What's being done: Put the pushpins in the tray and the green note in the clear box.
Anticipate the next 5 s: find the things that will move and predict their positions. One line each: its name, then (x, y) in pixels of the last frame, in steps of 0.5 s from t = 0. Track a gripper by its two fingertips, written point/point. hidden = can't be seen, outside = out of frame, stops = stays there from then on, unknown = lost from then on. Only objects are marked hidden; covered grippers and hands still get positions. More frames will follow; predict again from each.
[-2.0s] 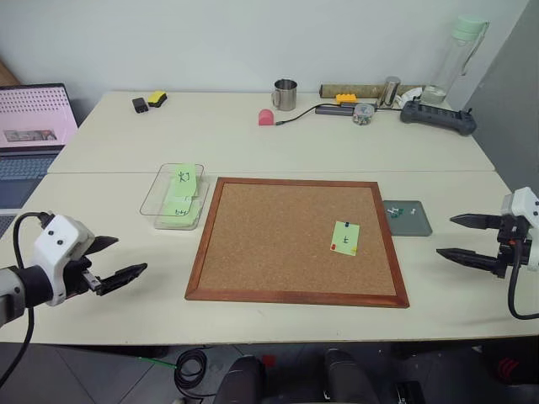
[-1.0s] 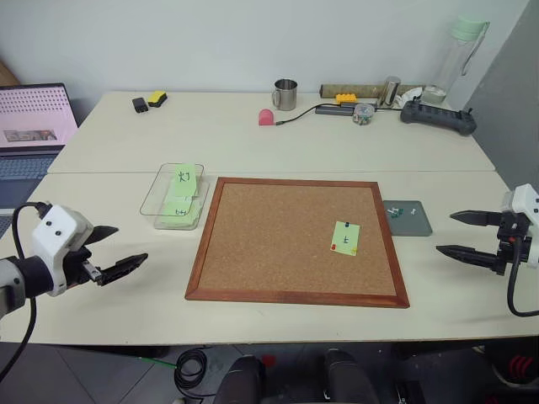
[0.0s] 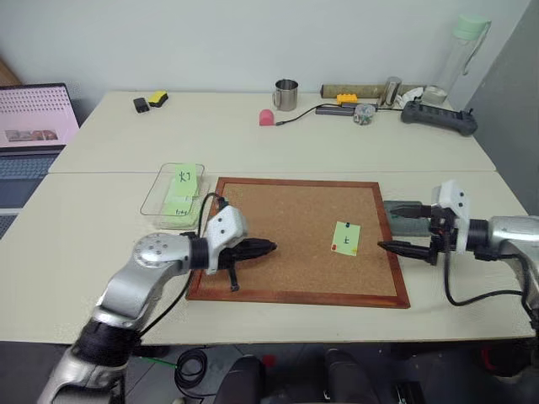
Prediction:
blue pushpin: (347, 225) (347, 225) (347, 225) (347, 225) (352, 210) (404, 205) (405, 217) hidden hidden hidden hidden
left gripper: (275, 244)/(277, 247) (290, 246)/(292, 249) (296, 247)/(297, 250) stops
right gripper: (389, 211)/(377, 243) (365, 209)/(353, 237) (351, 212)/(343, 227) (347, 221)/(345, 225) (351, 208)/(349, 210) (403, 202)/(402, 205) (417, 210)/(405, 219) (371, 232)/(363, 255) (356, 240)/(352, 255) (356, 246)/(354, 252) (360, 241)/(358, 245)

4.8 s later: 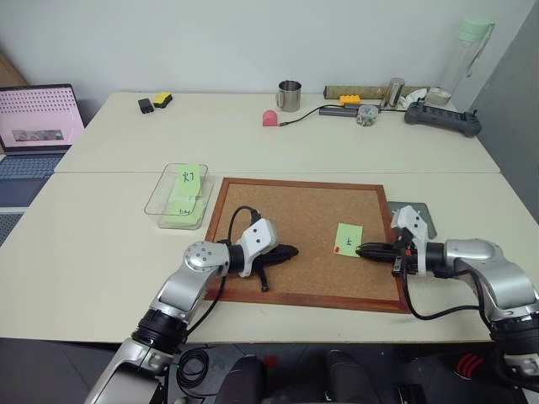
yellow pushpin: (358, 250) (365, 234) (397, 225) hidden hidden (410, 221) (410, 221) hidden hidden hidden hidden
red pushpin: (337, 249) (335, 249) (335, 249) (335, 249) (335, 249) (334, 249) (328, 239) (325, 231) hidden hidden hidden
green note: (349, 240) (347, 240) (347, 240) (347, 240) (347, 240) (346, 240) (341, 229) (339, 213) (330, 209) (323, 209) (321, 213)
left gripper: (297, 249)/(299, 252) (296, 249)/(297, 252) (296, 249)/(297, 252) (296, 249)/(297, 252) (296, 249)/(297, 252) (296, 249)/(297, 252) (296, 249)/(297, 252) (285, 223)/(291, 228) (299, 213)/(313, 219) (316, 212)/(326, 216) (324, 217)/(327, 219)
right gripper: (357, 247)/(355, 252) (365, 232)/(362, 236) (403, 220)/(395, 225) (385, 221)/(376, 237) (345, 232)/(337, 255) (331, 243)/(328, 253) (326, 236)/(324, 240) (324, 229)/(322, 233) (317, 231)/(316, 235) (311, 233)/(310, 238) (309, 237)/(309, 240)

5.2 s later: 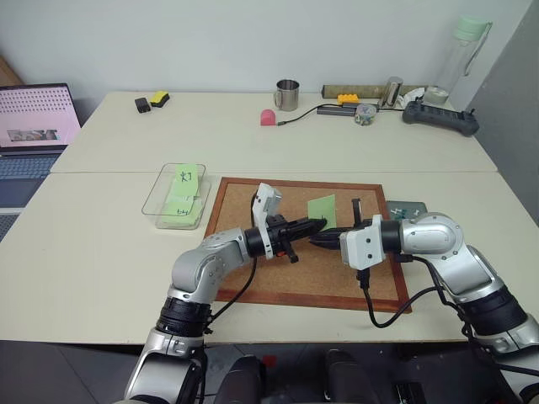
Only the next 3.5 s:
red pushpin: hidden (318, 234) (396, 207) (408, 229) hidden hidden hidden hidden
green note: (322, 215) (313, 212) (312, 211) (312, 209) (248, 179) (158, 164) (182, 205) (181, 205)
left gripper: (324, 221)/(327, 222) (316, 215)/(318, 217) (314, 214)/(317, 216) (315, 212)/(318, 214) (251, 183)/(254, 184) (160, 169)/(163, 170) (145, 181)/(166, 191) (122, 203)/(147, 222)
right gripper: (309, 238)/(309, 242) (315, 231)/(315, 236) (398, 202)/(393, 208) (419, 217)/(404, 228) (382, 171)/(367, 207) (338, 179)/(333, 221) (364, 181)/(356, 221) (405, 179)/(392, 215)

